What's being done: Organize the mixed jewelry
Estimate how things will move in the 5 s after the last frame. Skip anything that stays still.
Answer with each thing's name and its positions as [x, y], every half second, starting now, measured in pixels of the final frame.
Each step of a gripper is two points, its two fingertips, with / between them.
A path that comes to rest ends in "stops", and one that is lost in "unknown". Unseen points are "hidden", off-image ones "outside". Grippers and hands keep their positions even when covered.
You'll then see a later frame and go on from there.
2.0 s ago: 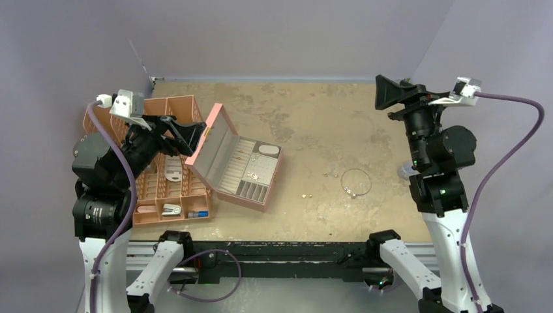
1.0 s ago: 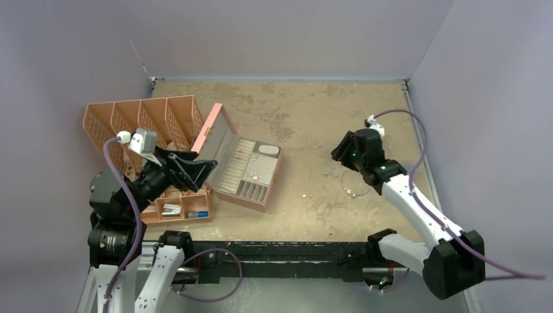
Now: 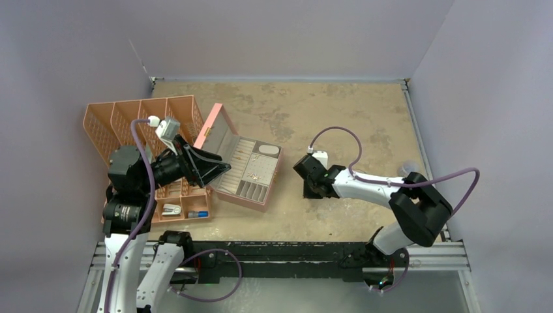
small gold earring: hidden hidden hidden hidden hidden hidden [300, 160] [292, 158] [290, 154] [288, 149] [287, 147]
robot's left gripper: [222, 156]/[230, 163] [223, 156]/[230, 163] [223, 157]/[229, 162] [223, 157]/[229, 162] [223, 157]/[229, 162] [223, 157]/[229, 161] [231, 150]/[237, 153] [266, 158]/[275, 152] [279, 159]/[284, 144] [285, 155]/[287, 138] [285, 154]/[286, 143]
robot's right gripper: [308, 193]/[311, 193] [309, 189]/[311, 189] [309, 189]/[310, 189] [310, 191]/[312, 191] [310, 192]/[310, 192] [308, 190]/[308, 190] [304, 160]/[304, 160] [294, 157]/[294, 157] [297, 139]/[297, 139] [293, 142]/[293, 142] [289, 143]/[289, 143]

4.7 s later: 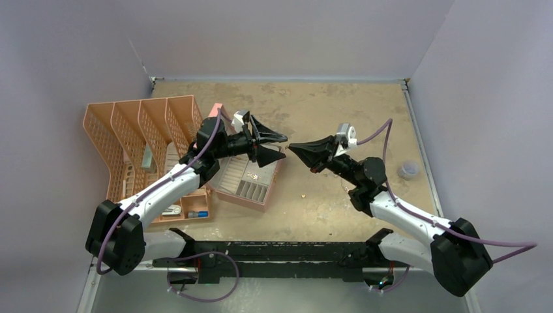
small gold earring: [287, 147] [286, 147] [286, 148] [286, 149] [286, 151] [284, 151] [275, 150] [265, 155] [257, 161] hidden hidden
robot's left gripper: [285, 154]/[287, 138] [285, 154]/[286, 144] [286, 154]/[287, 147] [287, 153]/[287, 149] [287, 152]/[287, 150] [283, 152]/[283, 149] [270, 148]/[271, 146] [262, 154]/[264, 153] [255, 160]/[257, 160] [253, 164]/[256, 163] [251, 165]/[254, 165]
robot's right gripper: [290, 144]/[290, 144] [289, 144]/[289, 144] [287, 146]/[287, 146] [287, 148]/[287, 148] [287, 149]/[287, 149] [288, 150]/[290, 146] [295, 150]/[300, 142] [292, 157]/[297, 154] [293, 180]/[296, 179] [290, 186]/[294, 186] [288, 189]/[292, 189]

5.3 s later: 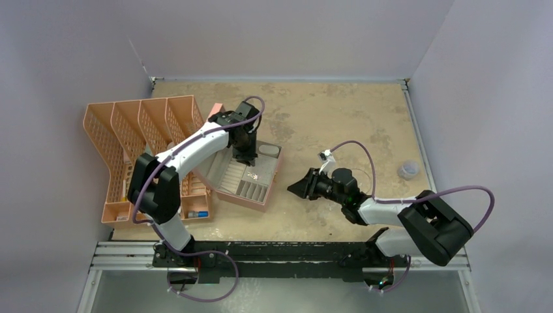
robot's right gripper: [288, 187]/[291, 187] [287, 186]/[291, 186] [287, 186]/[291, 186] [287, 187]/[291, 187] [287, 186]/[291, 186] [287, 186]/[291, 186] [287, 186]/[291, 186] [287, 186]/[291, 186] [287, 186]/[291, 186] [287, 186]/[291, 186] [298, 171]/[304, 172]

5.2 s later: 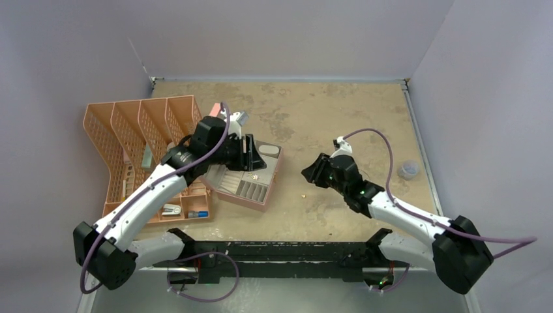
small gold earring: [304, 196] [304, 196] [304, 196] [304, 195] [299, 184] [289, 160] [285, 159] stops
robot's left gripper: [254, 164]/[266, 165] [260, 177]/[268, 179] [263, 178]/[271, 179] [264, 177]/[272, 178] [267, 179]/[274, 177] [272, 172]/[277, 165] [282, 163]/[281, 154] [282, 162]/[281, 157] stops
robot's right gripper: [303, 172]/[309, 173] [307, 189]/[315, 190] [306, 195]/[310, 195] [306, 193]/[306, 193] [303, 183]/[303, 183] [292, 158]/[292, 158] [284, 157]/[284, 157] stops

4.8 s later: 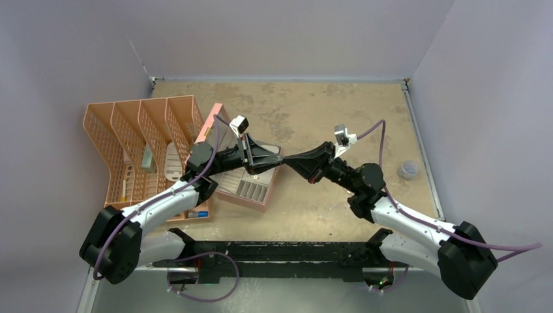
small gold earring: [283, 159] [281, 156] [271, 149] [258, 160] [253, 167] stops
robot's left gripper: [283, 159]/[282, 158] [280, 155]/[280, 153] [268, 149]/[270, 148] [255, 158]/[258, 158] [250, 168]/[253, 168] stops
robot's right gripper: [284, 158]/[284, 158] [286, 167]/[287, 160] [288, 172]/[293, 166] [289, 199]/[295, 199] stops

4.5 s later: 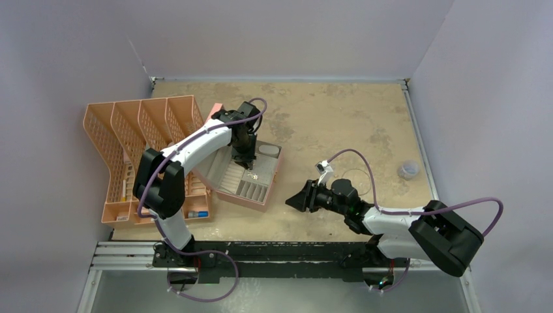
robot's left gripper: [249, 168]/[252, 168] [249, 168]/[252, 168] [249, 168]/[255, 168] [252, 169]/[257, 169] [254, 166]/[260, 166] [253, 155]/[265, 155] [248, 168]/[259, 172] [263, 173]/[271, 175] [272, 170]/[280, 172] stops
robot's right gripper: [286, 201]/[292, 200] [286, 201]/[292, 200] [286, 201]/[292, 200] [286, 201]/[292, 200] [286, 201]/[292, 200] [291, 192]/[297, 191] [312, 168]/[323, 172] [325, 168]/[335, 172] [335, 174]/[341, 178] stops

